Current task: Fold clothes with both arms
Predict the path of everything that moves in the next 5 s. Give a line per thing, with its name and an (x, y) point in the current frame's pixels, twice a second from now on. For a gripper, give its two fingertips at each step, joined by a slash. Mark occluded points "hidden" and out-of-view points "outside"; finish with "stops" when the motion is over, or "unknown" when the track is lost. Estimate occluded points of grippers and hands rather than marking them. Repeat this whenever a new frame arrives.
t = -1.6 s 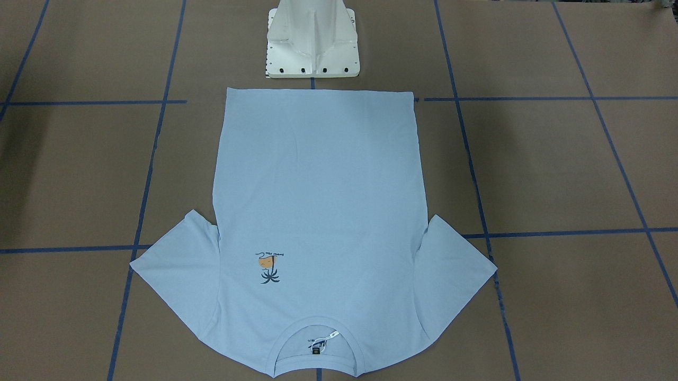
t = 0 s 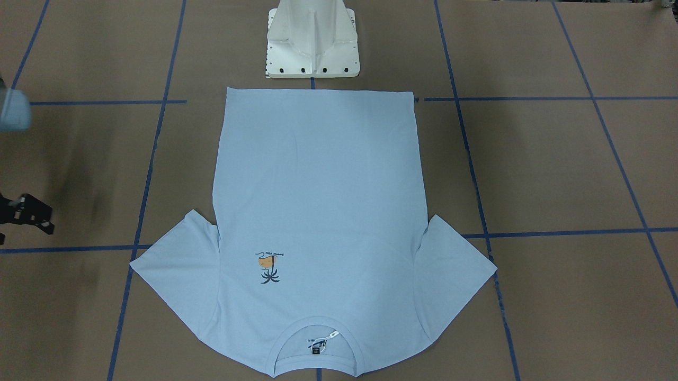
robot's left gripper: outside outside/(672, 71) outside/(671, 70) outside/(670, 69) outside/(669, 68) outside/(669, 67) outside/(666, 65) outside/(665, 64) outside/(669, 85) outside/(672, 128) (602, 221)/(560, 206)
robot's right gripper: (50, 231)/(4, 241) (125, 265)/(85, 264) (143, 273)/(110, 267) (155, 269)/(125, 264) (153, 269)/(142, 267) (190, 262)/(190, 262) (250, 263)/(249, 262) (269, 268)/(266, 267) (295, 263)/(264, 255) (279, 265)/(242, 258) (188, 267)/(149, 267)

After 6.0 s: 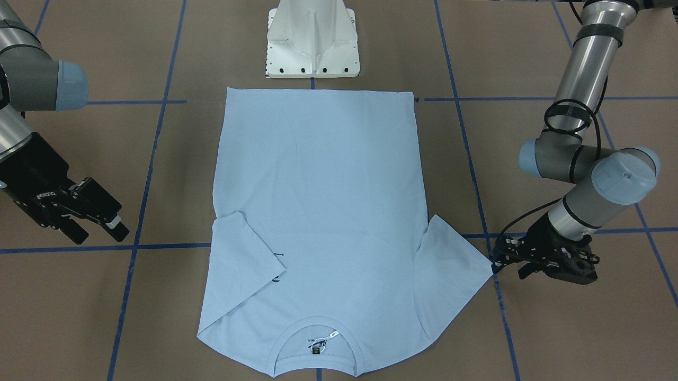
robot's left gripper: (516, 278)/(491, 273) (508, 280)/(487, 275) (503, 278)/(484, 274) (502, 276)/(484, 272) (499, 274)/(482, 270) (495, 272)/(478, 268) (475, 264)/(475, 264) (443, 253)/(442, 252) (400, 265)/(399, 265) (389, 278)/(380, 277) (380, 230)/(352, 227)
robot's right gripper: (123, 237)/(86, 240) (127, 235)/(89, 238) (128, 234)/(91, 237) (129, 231)/(92, 235) (129, 232)/(92, 235) (130, 232)/(92, 235) (131, 232)/(93, 235) (131, 234)/(93, 236) (129, 236)/(92, 238) (132, 238)/(95, 239) (144, 222)/(109, 225)

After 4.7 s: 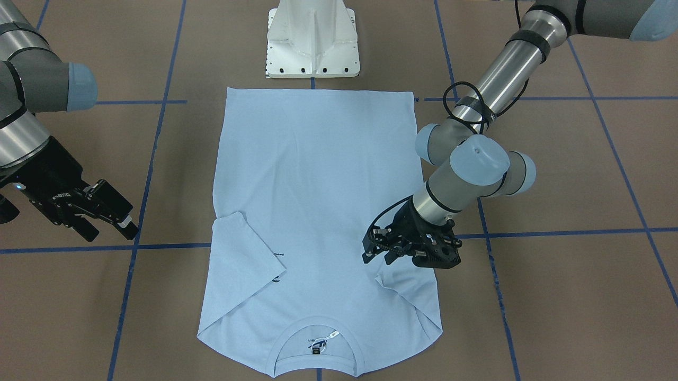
robot's left gripper: (381, 264)/(370, 263) (378, 208)/(347, 202) (379, 168)/(350, 156) (394, 158)/(367, 145) (401, 156)/(373, 143) (402, 160)/(374, 148) (403, 162)/(375, 150) (406, 167)/(378, 157) (406, 168)/(378, 158) (407, 169)/(379, 160) (398, 164)/(372, 155)
robot's right gripper: (134, 237)/(96, 238) (166, 204)/(133, 206) (246, 141)/(214, 141) (263, 114)/(236, 108) (256, 104)/(232, 96) (248, 102)/(228, 94) (245, 100)/(227, 93) (246, 96)/(229, 89) (243, 96)/(227, 89) (238, 96)/(225, 91) (234, 90)/(234, 90)

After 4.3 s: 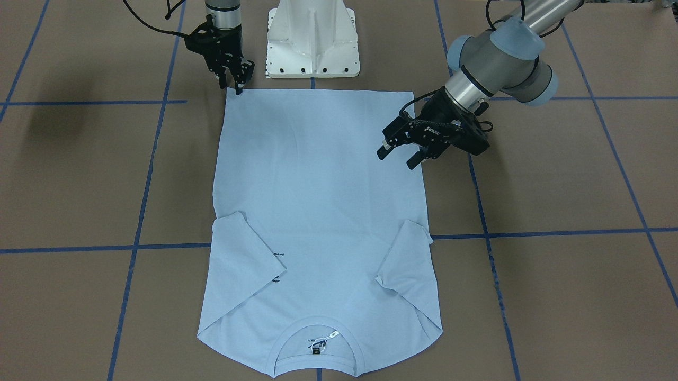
robot's left gripper: (407, 168)/(379, 159) (406, 169)/(379, 159) (386, 155)/(361, 149) (407, 127)/(382, 126) (420, 107)/(396, 109) (416, 96)/(395, 101) (405, 95)/(401, 96) (401, 92)/(401, 92) (401, 88)/(401, 88) (394, 76)/(393, 76) (396, 71)/(396, 71)
robot's right gripper: (239, 96)/(225, 90) (233, 93)/(232, 93) (237, 86)/(236, 86) (241, 84)/(240, 84) (241, 84)/(240, 84) (240, 84)/(240, 84) (240, 84)/(240, 84) (241, 84)/(240, 84) (240, 84)/(240, 84) (240, 76)/(239, 76) (236, 67)/(236, 66)

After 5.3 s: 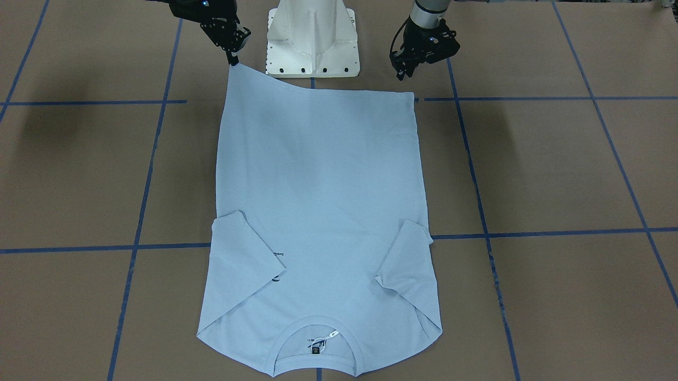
light blue T-shirt: (319, 228) (319, 228) (319, 228) (319, 228) (319, 228) (318, 225) (316, 225) (313, 230) (310, 235) (310, 243) (312, 252)
robot's left gripper: (404, 80)/(401, 81) (413, 89)/(403, 93) (415, 95)/(406, 99) (412, 98)/(401, 102) (406, 100)/(404, 100) (395, 94)/(395, 94) (386, 66)/(386, 66) (386, 77)/(386, 77) (403, 141)/(403, 141) (418, 211)/(418, 211) (426, 262)/(425, 262)
robot's right gripper: (235, 67)/(235, 67) (235, 68)/(234, 68) (235, 69)/(234, 68) (234, 69)/(234, 69) (235, 69)/(234, 69) (234, 69)/(234, 69) (210, 53)/(209, 53) (218, 71)/(217, 70) (204, 156)/(204, 156) (175, 257)/(174, 256) (186, 307)/(185, 306)

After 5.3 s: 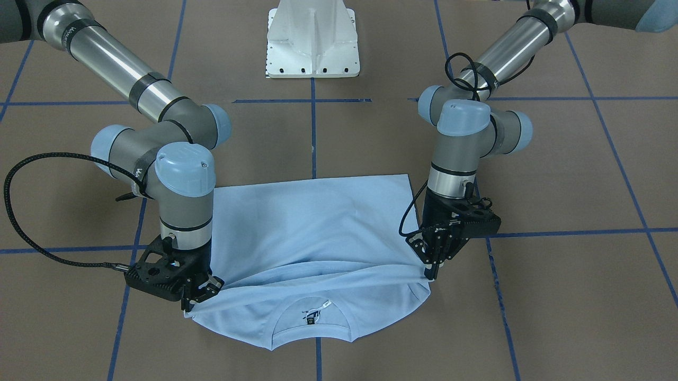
light blue T-shirt: (312, 257) (317, 263) (321, 269) (321, 269) (321, 269) (316, 261) (289, 213) (261, 165) stops
robot's left gripper: (430, 278)/(430, 278) (450, 296)/(449, 296) (461, 286)/(429, 289) (455, 278)/(419, 278) (454, 277)/(419, 277) (456, 276)/(421, 276) (453, 275)/(418, 274) (440, 265)/(405, 261) (398, 204)/(371, 199) (378, 163)/(357, 165) (368, 148)/(348, 152)
robot's right gripper: (187, 309)/(187, 308) (192, 308)/(189, 307) (218, 273)/(197, 267) (220, 217)/(202, 211) (221, 207)/(205, 201) (213, 205)/(212, 205) (199, 133)/(199, 133) (220, 56)/(219, 56) (229, 61)/(208, 58) (230, 126)/(202, 119) (224, 171)/(193, 162)

